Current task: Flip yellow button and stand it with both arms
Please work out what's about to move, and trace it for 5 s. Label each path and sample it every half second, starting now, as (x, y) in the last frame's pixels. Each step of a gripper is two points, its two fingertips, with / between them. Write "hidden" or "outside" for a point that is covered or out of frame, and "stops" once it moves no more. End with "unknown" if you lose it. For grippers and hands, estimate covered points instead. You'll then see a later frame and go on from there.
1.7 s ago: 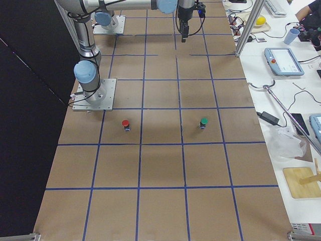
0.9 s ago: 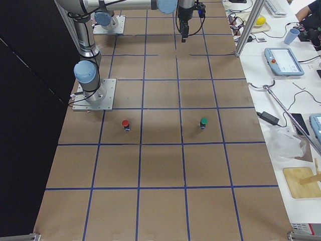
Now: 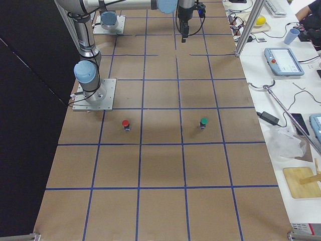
robot's left gripper: outside outside outside outside/(164, 1) (167, 0)/(163, 4) (167, 2)/(162, 5) (165, 3)/(164, 5) (166, 1)/(165, 3) (174, 2)/(172, 3) (176, 4)/(175, 4) outside
robot's right gripper: (181, 33)/(183, 42) (181, 33)/(183, 42) (181, 33)/(183, 42) (181, 33)/(183, 43) (181, 33)/(183, 43) (181, 33)/(183, 43) (181, 33)/(183, 43) (181, 33)/(183, 43) (181, 34)/(183, 43) (185, 41)/(186, 51) (184, 55)/(187, 68)

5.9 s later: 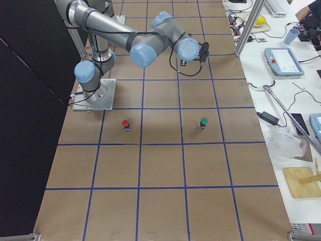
robot's right gripper: (186, 41)/(183, 59) (180, 24)/(175, 41) (181, 14)/(173, 30) (184, 9)/(175, 25) (185, 14)/(178, 31) (187, 5)/(181, 22) outside/(180, 8) outside outside outside outside

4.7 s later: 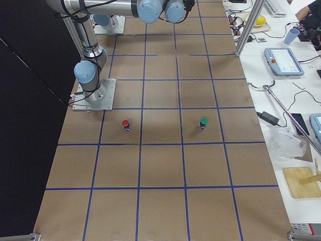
yellow push button: hidden hidden hidden hidden hidden hidden (157, 39) (157, 59) (157, 87) (161, 104) (165, 118)
robot's left gripper: outside outside outside outside outside outside outside (177, 1)/outside outside outside outside
robot's right gripper: outside outside outside outside outside outside/(168, 3) (161, 24)/(162, 31) (157, 55)/(160, 61) (155, 86)/(160, 91) (160, 108)/(167, 110) (165, 117)/(171, 119)

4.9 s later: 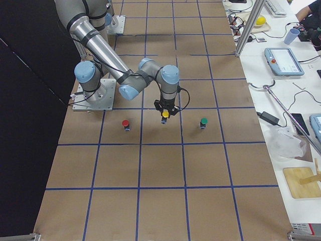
robot's right gripper: (164, 117)/(170, 119) (165, 118)/(171, 119) (164, 119)/(171, 121) (162, 118)/(174, 121) (169, 107)/(184, 112) (181, 75)/(196, 83) (185, 42)/(195, 51) (181, 28)/(186, 37) (183, 26)/(183, 35) (184, 24)/(183, 33) (177, 24)/(176, 33)

